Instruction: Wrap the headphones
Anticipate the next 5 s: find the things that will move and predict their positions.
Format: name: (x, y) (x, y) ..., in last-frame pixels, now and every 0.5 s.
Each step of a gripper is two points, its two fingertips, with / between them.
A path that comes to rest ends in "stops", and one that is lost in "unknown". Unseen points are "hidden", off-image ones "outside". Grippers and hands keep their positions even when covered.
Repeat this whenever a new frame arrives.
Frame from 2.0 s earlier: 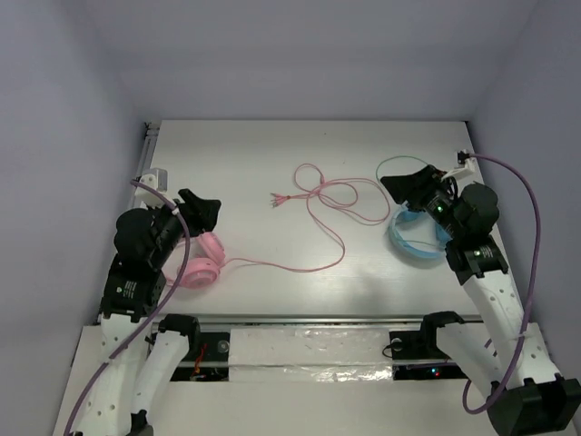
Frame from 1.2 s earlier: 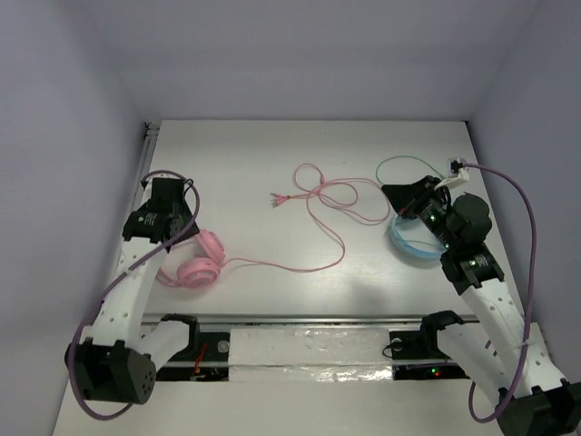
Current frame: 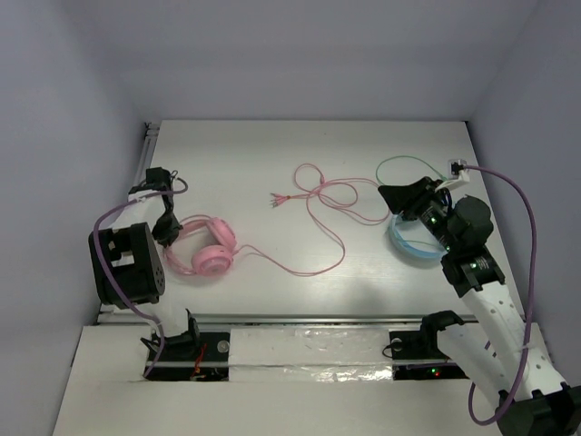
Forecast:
pink headphones: (202, 247) (223, 225) (230, 218) (238, 214) (266, 198) (265, 173) (262, 150) (261, 142) (261, 142) (253, 141) (234, 156)
robot's left gripper: (167, 245)/(170, 244) (183, 225)/(199, 216) (192, 238)/(209, 229) (204, 233)/(207, 232) (230, 204)/(232, 203) (244, 171)/(246, 169) (239, 149)/(241, 148) (235, 134)/(237, 133) (236, 135)/(238, 134) (233, 136)/(234, 134) (196, 171)/(197, 168)
robot's right gripper: (379, 187)/(385, 187) (378, 187)/(384, 188) (375, 188)/(381, 189) (370, 189)/(378, 190) (328, 211)/(331, 210) (305, 215)/(316, 205) (304, 219)/(306, 216) (312, 215)/(320, 199) (295, 217)/(303, 204) (286, 207)/(286, 207) (303, 248)/(303, 248)

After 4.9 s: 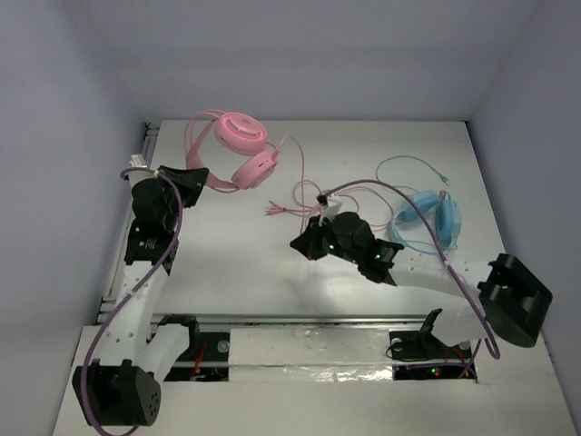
pink headphones: (233, 152) (238, 172) (251, 199) (280, 231) (298, 240) (306, 234) (304, 227) (303, 222) (300, 200) (296, 175) (286, 149)
robot's left gripper: (205, 171)/(206, 168) (199, 190)/(201, 188) (213, 211)/(216, 209) (242, 232)/(246, 231) (267, 232)/(270, 232) (272, 219)/(275, 219) (272, 209)/(275, 209) (271, 203)/(274, 203) (266, 183)/(268, 183) (264, 164)/(266, 163) (251, 148)/(252, 146)
robot's right gripper: (291, 241)/(291, 241) (288, 265)/(288, 265) (302, 240)/(302, 240) (297, 177)/(297, 177) (294, 170)/(294, 170) (324, 171)/(324, 171) (325, 180)/(326, 179) (309, 196)/(313, 192) (299, 218)/(304, 214) (297, 224)/(300, 220) (283, 240)/(283, 240)

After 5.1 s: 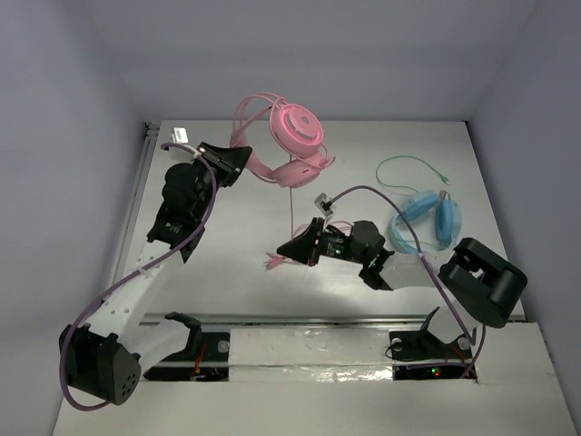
pink headphones: (282, 142) (261, 144) (251, 171) (262, 210) (273, 231) (283, 231) (289, 216) (292, 193) (296, 170) (291, 145) (277, 141)
robot's left gripper: (246, 148)/(248, 146) (224, 159)/(226, 156) (202, 186)/(204, 183) (222, 224)/(226, 222) (226, 222)/(230, 222) (242, 219)/(246, 219) (249, 200)/(252, 200) (254, 176)/(256, 175) (258, 155)/(260, 154) (250, 137)/(252, 136) (238, 151)/(240, 149)
robot's right gripper: (276, 251)/(276, 251) (268, 286)/(268, 285) (275, 302)/(275, 302) (264, 253)/(264, 253) (311, 207)/(311, 207) (326, 209)/(326, 209) (314, 212)/(315, 211) (305, 222)/(306, 220) (300, 224)/(303, 222) (290, 233)/(290, 233) (264, 258)/(264, 258)

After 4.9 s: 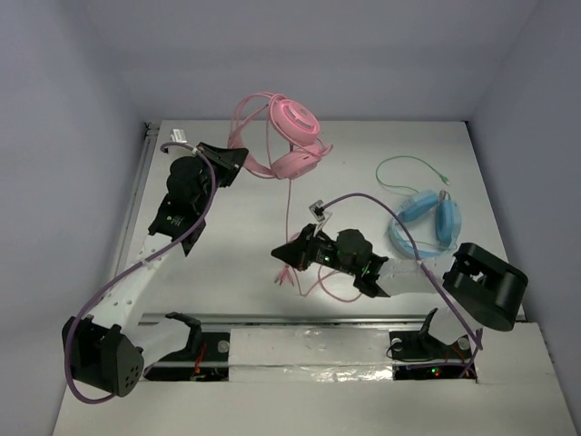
pink headphones: (280, 137) (271, 151) (270, 201) (281, 224) (291, 232) (296, 234) (294, 241) (290, 231) (295, 200) (296, 165) (282, 137)
robot's left gripper: (243, 150)/(245, 148) (230, 164)/(232, 161) (229, 211)/(232, 209) (229, 215)/(234, 215) (248, 217)/(252, 218) (254, 216)/(258, 217) (254, 215)/(258, 216) (247, 204)/(251, 204) (258, 171)/(261, 171) (259, 147)/(262, 147) (245, 138)/(246, 136)
robot's right gripper: (270, 253)/(270, 253) (255, 270)/(255, 269) (269, 248)/(269, 248) (306, 221)/(306, 221) (322, 210)/(322, 210) (322, 203)/(325, 201) (342, 193)/(348, 192) (325, 211)/(329, 210) (301, 218)/(308, 214) (291, 226)/(296, 223) (283, 255)/(283, 255)

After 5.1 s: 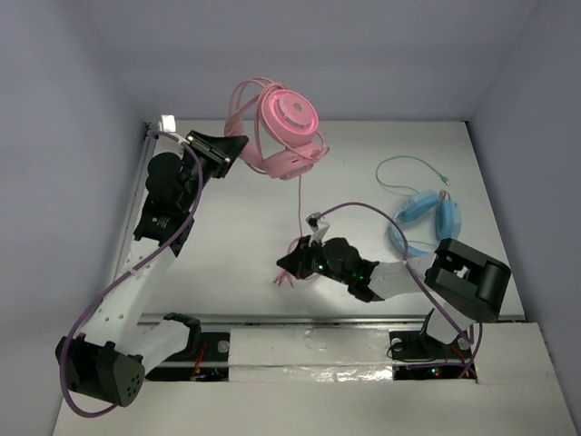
pink headphones: (277, 130) (252, 126) (271, 209) (279, 235) (290, 247) (296, 238) (300, 215) (302, 187) (302, 179) (293, 162) (276, 155)
robot's left gripper: (244, 138)/(245, 136) (217, 146)/(219, 143) (228, 213)/(231, 211) (232, 226)/(236, 226) (246, 233)/(250, 234) (254, 211)/(258, 212) (257, 192)/(260, 192) (257, 161)/(261, 161) (257, 158)/(260, 158) (243, 148)/(247, 147) (227, 153)/(230, 150)
robot's right gripper: (276, 261)/(276, 261) (247, 294)/(247, 294) (265, 276)/(265, 276) (303, 233)/(303, 233) (323, 208)/(323, 208) (329, 204)/(330, 204) (307, 210)/(310, 209) (299, 225)/(303, 222) (295, 226)/(300, 223) (293, 237)/(293, 237) (254, 280)/(254, 280)

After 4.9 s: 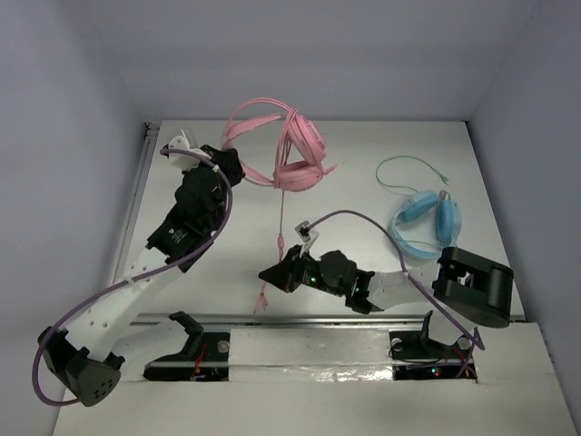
pink headphones: (278, 147) (273, 185) (282, 228) (293, 245) (297, 247) (301, 255) (294, 259) (291, 249) (307, 233) (309, 206) (306, 208)
robot's left gripper: (229, 150)/(232, 148) (228, 190)/(231, 189) (238, 224)/(242, 224) (248, 236)/(252, 236) (252, 229)/(256, 229) (261, 226)/(265, 228) (260, 224)/(264, 226) (257, 218)/(261, 219) (272, 212)/(275, 212) (270, 198)/(274, 197) (265, 196)/(278, 191)
robot's right gripper: (258, 276)/(258, 276) (258, 288)/(258, 288) (289, 262)/(289, 262) (318, 242)/(318, 242) (326, 236)/(326, 236) (326, 222)/(329, 219) (321, 232)/(328, 227) (316, 239)/(332, 229) (336, 215)/(357, 207) (351, 223)/(368, 217) (350, 226)/(367, 220)

